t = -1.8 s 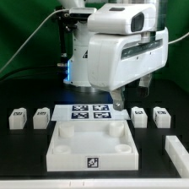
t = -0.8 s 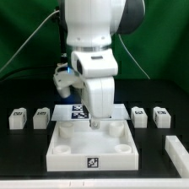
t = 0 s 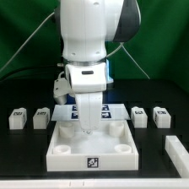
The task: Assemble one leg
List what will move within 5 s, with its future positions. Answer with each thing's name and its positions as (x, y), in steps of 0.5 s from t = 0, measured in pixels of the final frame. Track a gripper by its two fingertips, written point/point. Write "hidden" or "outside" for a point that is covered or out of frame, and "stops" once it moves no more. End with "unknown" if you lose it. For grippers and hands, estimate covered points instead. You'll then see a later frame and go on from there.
white square tabletop: (92, 146) (94, 148) (97, 148) (101, 150) (119, 157) (128, 160) (133, 162) stops
gripper: (88, 134)/(85, 119) (86, 127)/(86, 125) (86, 127)/(86, 125) (87, 127)/(87, 126) (112, 135)/(112, 133) (121, 138)/(120, 137) (121, 141)/(119, 134) (121, 146)/(118, 130) (121, 146)/(118, 130) (125, 133)/(127, 118) (144, 108)/(165, 100)

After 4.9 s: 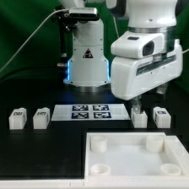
white table leg with markers: (162, 118) (162, 118) (162, 118) (162, 118) (162, 118) (162, 118) (162, 118) (162, 117) (162, 117) (159, 107) (154, 90)
gripper: (141, 111)/(158, 102) (145, 106)/(172, 101) (160, 105)/(187, 101) (157, 103)/(184, 101) (157, 107)/(184, 104) (154, 115)/(179, 113) (153, 117)/(178, 115) (160, 117)/(171, 116) (160, 117)/(171, 116) (155, 103)/(167, 101) (145, 67)/(159, 64)

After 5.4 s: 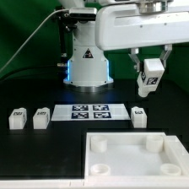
white table leg with markers: (150, 77) (153, 76) (153, 80) (149, 91) (162, 107) (175, 128) (176, 140) (174, 147) (173, 150) stops
gripper: (144, 70)/(158, 68) (144, 62)/(161, 61) (143, 64)/(161, 63) (136, 74)/(153, 73) (148, 94)/(165, 92) (169, 117)/(186, 114) (164, 131)/(182, 128) (163, 139)/(180, 135) (162, 141)/(178, 138) (153, 143)/(186, 137) (151, 144)/(187, 137)

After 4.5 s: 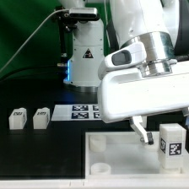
gripper: (153, 143)/(186, 137) (151, 144)/(187, 137) (152, 145)/(187, 137) (156, 129)/outside (153, 136)/outside (150, 138)/(187, 125) (156, 140)/outside (156, 146)/outside (163, 143)/(182, 139) (164, 143)/(181, 147) (167, 142)/(176, 149)

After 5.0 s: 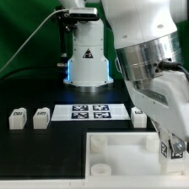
gripper: (167, 142)/(176, 149) (156, 142)/outside (151, 146)/outside (158, 146)/outside (162, 143)/(182, 142) (162, 138)/(174, 145) (170, 136)/(180, 144) (157, 137)/outside (151, 143)/outside (162, 141)/(182, 140) (168, 137)/(183, 143)

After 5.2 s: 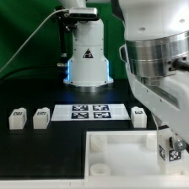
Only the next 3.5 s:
white square tabletop: (133, 161) (132, 161) (132, 161) (132, 161) (133, 162) (133, 162) (133, 160) (133, 155)
gripper: (167, 137)/(177, 146) (171, 136)/(177, 148) (170, 132)/outside (158, 139)/outside (158, 146)/outside (165, 144)/(185, 147) (170, 141)/(179, 150) (175, 141)/(173, 151)

